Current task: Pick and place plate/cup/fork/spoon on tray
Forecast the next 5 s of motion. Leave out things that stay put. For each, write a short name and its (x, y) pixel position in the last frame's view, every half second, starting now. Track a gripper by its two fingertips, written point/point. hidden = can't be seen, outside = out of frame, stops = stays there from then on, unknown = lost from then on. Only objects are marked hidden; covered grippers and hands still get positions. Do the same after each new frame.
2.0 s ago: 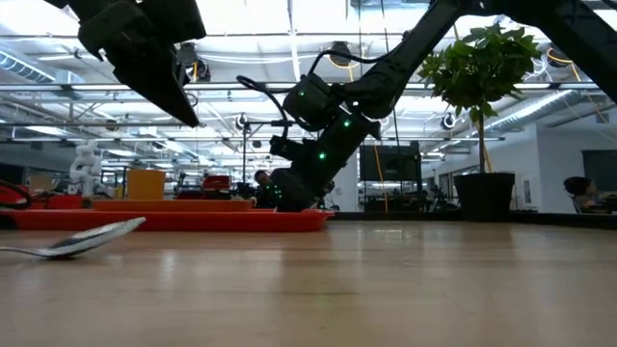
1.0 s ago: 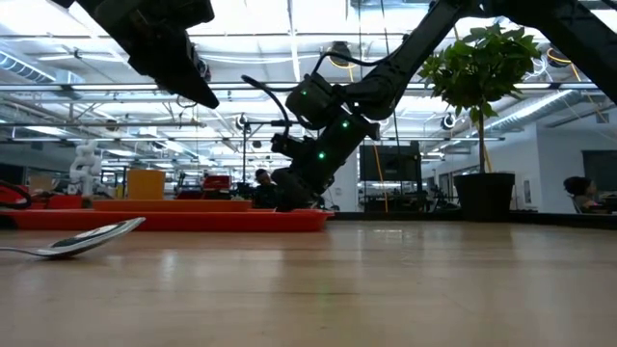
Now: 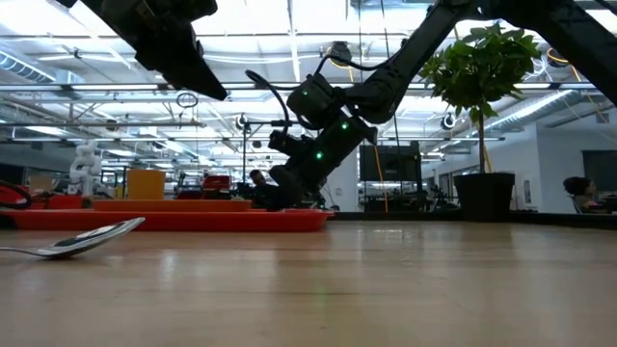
metal spoon with wooden handle: (73, 241) (73, 241) (73, 241) (73, 241) (74, 241) (76, 241) (81, 240) (103, 233) (128, 216) (167, 157) (214, 96)
robot's left gripper: (224, 96)/(223, 95) (228, 91)/(228, 90) (229, 87)/(228, 86) (104, 146)/(96, 139) outside (10, 251)/outside outside (85, 241)/(84, 241) (124, 232)/(124, 232) (164, 195)/(164, 195) (233, 77)/(233, 77)
robot's right gripper: (273, 214)/(273, 213) (267, 217)/(267, 217) (267, 185)/(267, 184) (330, 141)/(330, 141) (356, 117)/(356, 117) (344, 94)/(344, 94) (344, 90)/(344, 90) (342, 86)/(342, 86) (339, 81)/(339, 81) (342, 80)/(343, 80) (348, 108)/(348, 109)

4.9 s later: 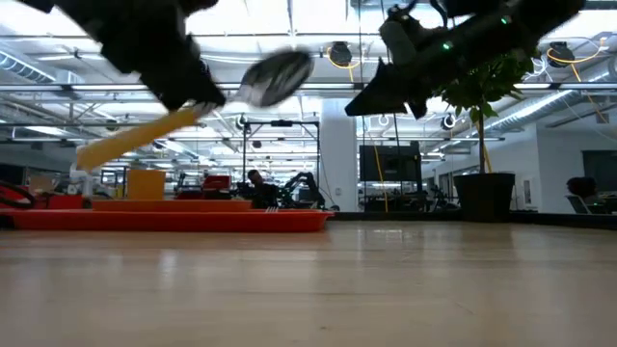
metal spoon with wooden handle: (198, 111) (280, 37) (314, 39) (316, 39) (317, 38) (318, 37) (334, 52) (335, 58) (335, 59) (333, 58) (325, 39)
robot's left gripper: (219, 106)/(219, 106) (292, 18)/(292, 18) (327, 2)/(327, 2) (330, 2)/(330, 2) outside outside (322, 36)/(324, 28) (320, 66)/(325, 49) (330, 65)/(339, 40) (339, 67)/(341, 61) (327, 30)/(328, 26)
robot's right gripper: (346, 110)/(346, 111) (351, 102)/(352, 106) (307, 72)/(311, 84) (306, 66)/(307, 73) (303, 51)/(303, 57) (299, 55)/(299, 57) (319, 83)/(319, 85) (322, 95)/(322, 97) (322, 96)/(323, 98) (325, 103)/(325, 105) (335, 89)/(338, 100)

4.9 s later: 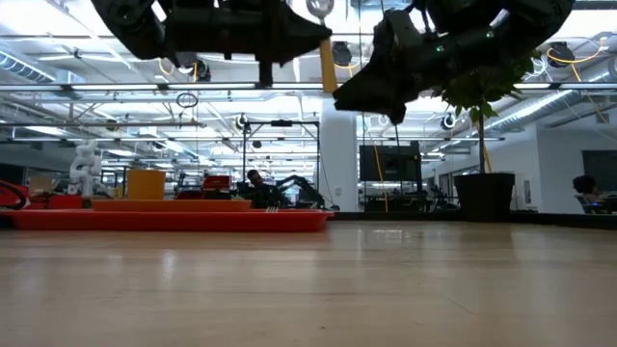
metal spoon with wooden handle: (325, 40) (325, 39) (325, 38) (318, 70) (295, 149) (289, 191) (300, 198) (302, 204) stops
robot's left gripper: (330, 37)/(331, 33) (331, 34)/(332, 31) (329, 31)/(330, 27) (285, 56)/(288, 41) (232, 29)/(231, 14) (232, 21)/(228, 5) outside outside outside stops
robot's right gripper: (333, 98)/(335, 106) (330, 86)/(333, 97) (329, 82)/(330, 83) (331, 102)/(332, 103) (295, 178)/(296, 180) (283, 194)/(285, 196) (300, 212)/(302, 215) (304, 215)/(306, 218) (299, 207)/(310, 221) (293, 179)/(304, 196) (299, 185)/(310, 200)

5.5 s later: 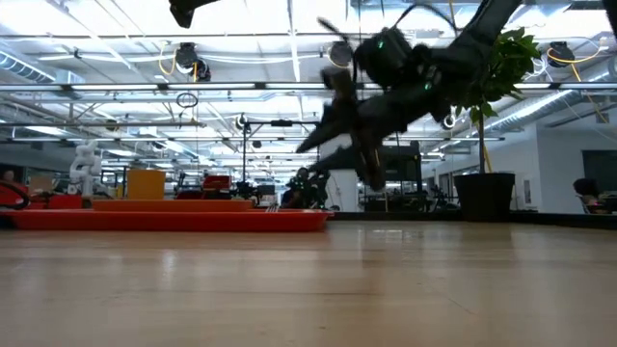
robot's left gripper: outside (233, 2)/outside (225, 47)/(225, 47) (225, 55)/(225, 54) (207, 88)/(207, 88) (180, 101)/(179, 101) (175, 74)/(175, 74) (171, 76)/(171, 76) (171, 61)/(171, 61) (172, 92)/(171, 92) (169, 109)/(169, 108)
robot's right gripper: (298, 158)/(306, 174) (334, 109)/(334, 109) (405, 108)/(405, 108) (442, 128)/(442, 128) (458, 113)/(458, 113) (465, 106)/(465, 106) (472, 97)/(472, 97) (481, 81)/(481, 81) (476, 102)/(476, 102) stops

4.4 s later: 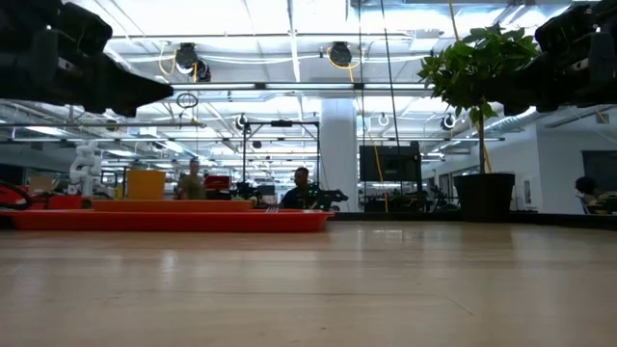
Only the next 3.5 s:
robot's left gripper: (172, 87)/(172, 86) (170, 104)/(170, 104) (156, 79)/(156, 79) (147, 82)/(147, 82) stops

